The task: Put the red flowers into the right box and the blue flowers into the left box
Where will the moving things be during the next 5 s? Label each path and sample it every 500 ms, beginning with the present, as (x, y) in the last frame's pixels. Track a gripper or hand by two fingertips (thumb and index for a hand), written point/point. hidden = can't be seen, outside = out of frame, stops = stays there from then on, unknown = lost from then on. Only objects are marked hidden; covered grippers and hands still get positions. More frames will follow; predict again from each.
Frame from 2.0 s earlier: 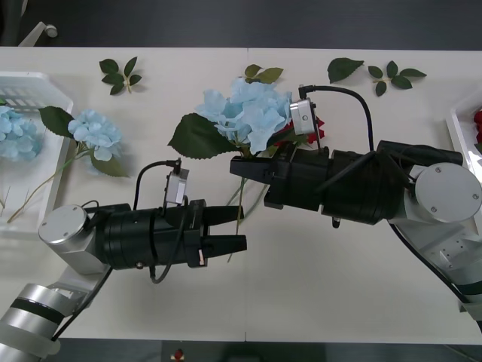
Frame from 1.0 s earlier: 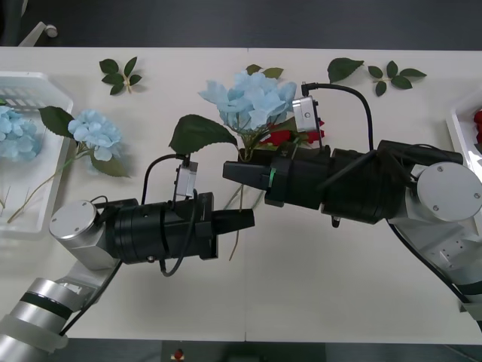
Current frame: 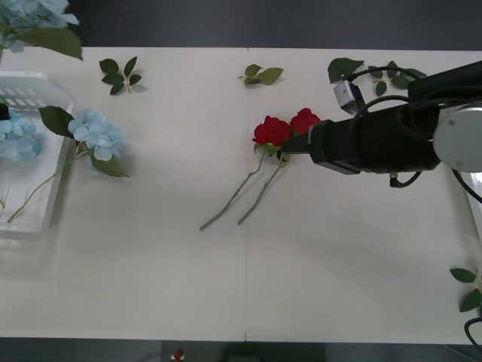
blue hydrangea: (26, 30) hidden hidden (11, 141) (22, 148) stops
red rose: (287, 155) (287, 155) (287, 155) (287, 155) (287, 155) (292, 164) (301, 156) (373, 124) hidden hidden hidden
robot's left gripper: (14, 115)/(13, 115) outside outside outside (4, 153)/outside (120, 144)/(95, 132) (194, 160)/(165, 145) (218, 174)/(191, 158) (197, 174)/(170, 158) (181, 170)/(154, 153) (186, 170)/(160, 152)
robot's right gripper: (285, 147)/(316, 159) (279, 134)/(315, 150) (288, 138)/(323, 155) (285, 142)/(319, 159) (278, 143)/(306, 157) (292, 150)/(292, 150) (300, 146)/(301, 146) (371, 115)/(372, 115) outside outside outside

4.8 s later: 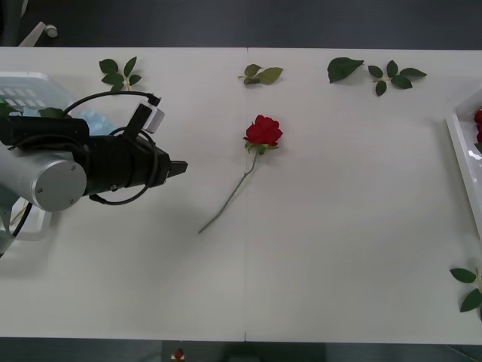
robot's left gripper: (183, 165)/(156, 147) (180, 177)/(160, 156) (174, 170)/(160, 141) (177, 181)/(163, 147) (176, 173)/(161, 141) (175, 172)/(159, 141) (174, 172)/(159, 141) (164, 170)/(150, 140) (145, 161)/(131, 131) (135, 154)/(120, 126) (136, 155)/(123, 129)
robot's right gripper: outside outside outside outside (403, 128)/(435, 134) (350, 139)/(386, 144) (276, 146)/(317, 155) (253, 150)/(290, 163) (241, 148)/(278, 160) (242, 160)/(278, 170) (252, 163)/(265, 166)

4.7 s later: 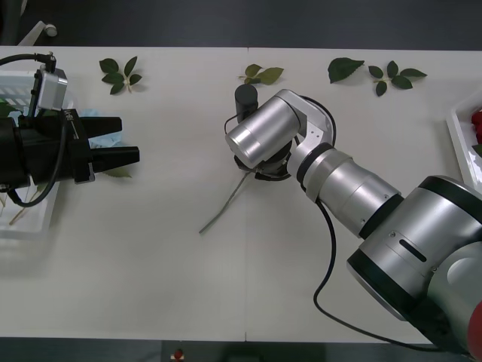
red rose: (250, 161) (253, 163) (294, 148) (362, 122) hidden hidden hidden hidden hidden hidden hidden
human hand: outside outside outside outside outside outside outside outside (0, 2)/(1, 9) (2, 4)/(8, 11) (4, 5)/(11, 12)
robot's right gripper: (244, 162)/(276, 170) (258, 164)/(259, 165) (262, 157)/(262, 157) (351, 124)/(352, 124) (480, 100)/(480, 100) outside outside outside (432, 122)/(460, 128) (384, 152)/(397, 128) (359, 191)/(374, 154)

